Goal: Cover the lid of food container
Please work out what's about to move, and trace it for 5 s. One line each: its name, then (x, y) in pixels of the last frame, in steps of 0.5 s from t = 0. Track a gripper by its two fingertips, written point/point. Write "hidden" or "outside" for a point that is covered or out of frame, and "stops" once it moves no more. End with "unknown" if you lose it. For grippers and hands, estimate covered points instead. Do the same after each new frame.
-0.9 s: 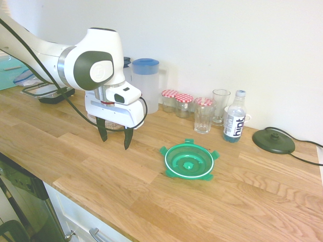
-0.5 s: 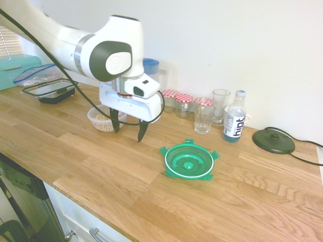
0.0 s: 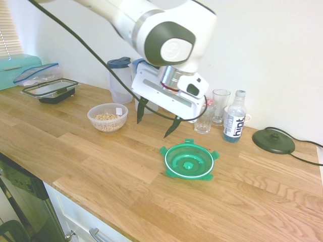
green container lid: (189, 161) (189, 161) (189, 161) (189, 161) (189, 161) (187, 160) (185, 159) (182, 159) (184, 155) (197, 116) (191, 92)
gripper: (168, 137)/(146, 124) (204, 155)/(182, 136) (223, 169)/(204, 148) (217, 169)/(200, 150) (206, 175)/(190, 154) (205, 175)/(189, 155) (199, 173)/(188, 158) (194, 172)/(190, 167) (195, 170)/(195, 170) (220, 109)/(220, 109) (205, 82)/(205, 82)

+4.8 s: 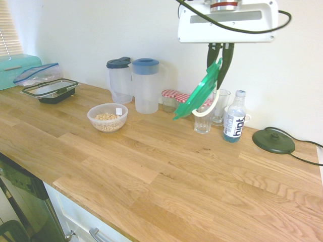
green container lid: (200, 92) (179, 93) (145, 83) (118, 88) (110, 92) (107, 96) (106, 99) (105, 102) (103, 105) (101, 109) (99, 111)
clear bowl of beans: (107, 118) (107, 118) (107, 118) (107, 118) (107, 118) (107, 118) (106, 118) (105, 119) (104, 119) (103, 119) (100, 119)
gripper: (216, 84)/(216, 84) (190, 79)/(190, 79) (144, 62)/(144, 62) (114, 72)/(114, 72) (106, 80)/(106, 80) (104, 82)/(104, 82) (103, 87)/(103, 87) (100, 90)/(100, 90) (93, 95)/(92, 101) (87, 95)/(83, 105) (86, 91)/(77, 103)

